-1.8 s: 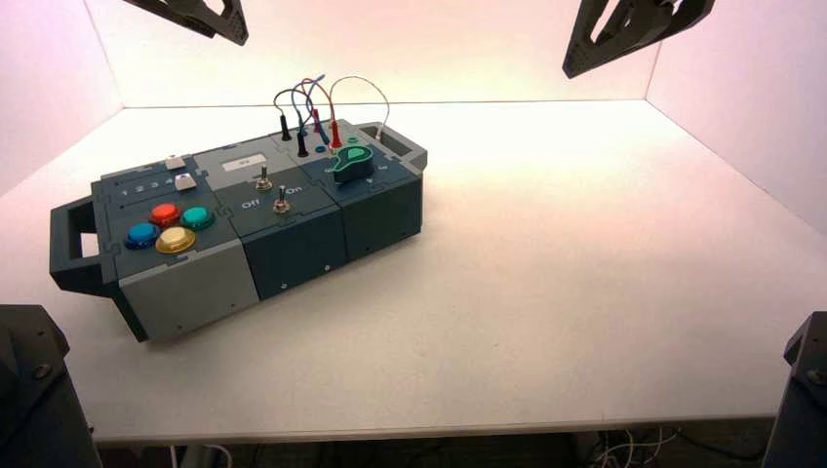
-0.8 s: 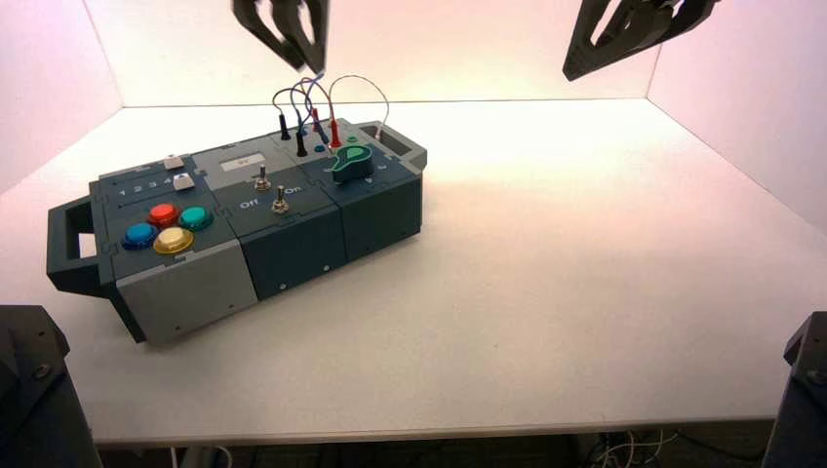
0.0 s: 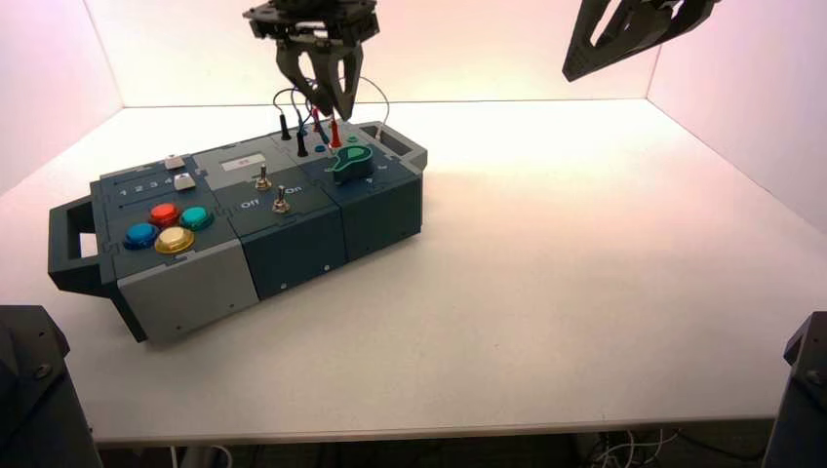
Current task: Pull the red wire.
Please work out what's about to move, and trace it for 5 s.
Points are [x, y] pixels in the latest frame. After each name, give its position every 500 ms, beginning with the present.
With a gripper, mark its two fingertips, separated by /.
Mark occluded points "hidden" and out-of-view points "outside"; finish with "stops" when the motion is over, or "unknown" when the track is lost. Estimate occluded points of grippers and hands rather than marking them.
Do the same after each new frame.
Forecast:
robot's left gripper: [311, 105]/[352, 114] [295, 103]/[339, 112] [307, 105]/[349, 114] [318, 112]/[359, 121] [321, 104]/[363, 112] [315, 117]/[356, 126] [320, 121]/[346, 127] [327, 126]/[330, 127] [326, 113]/[328, 114] [325, 101]/[327, 101] [316, 94]/[342, 100]

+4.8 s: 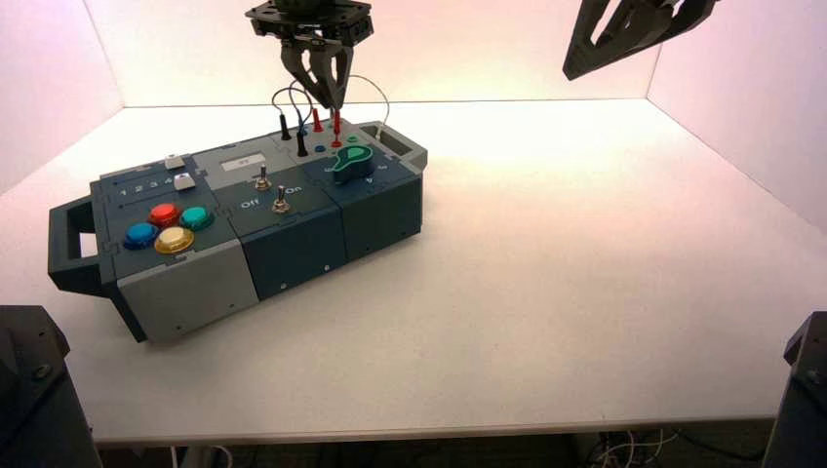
robot's left gripper: [318, 96]/[340, 101] [311, 70]/[340, 75] [279, 15]/[311, 19] [250, 83]/[281, 91] [238, 101]/[270, 110] [300, 89]/[331, 95] [321, 101]/[351, 106] [310, 112]/[346, 119] [317, 115]/[350, 121] [327, 124]/[328, 125] [330, 100]/[330, 100]

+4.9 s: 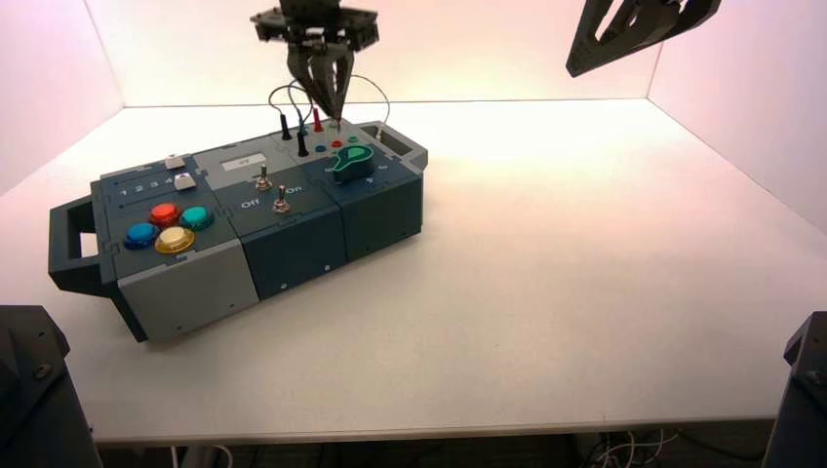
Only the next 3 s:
robot's left gripper: [329, 106]/[329, 106] [344, 97]/[344, 97] [339, 111]/[350, 113] [327, 79]/[359, 84] [291, 46]/[326, 52] [227, 82]/[262, 94] [223, 105]/[258, 118]

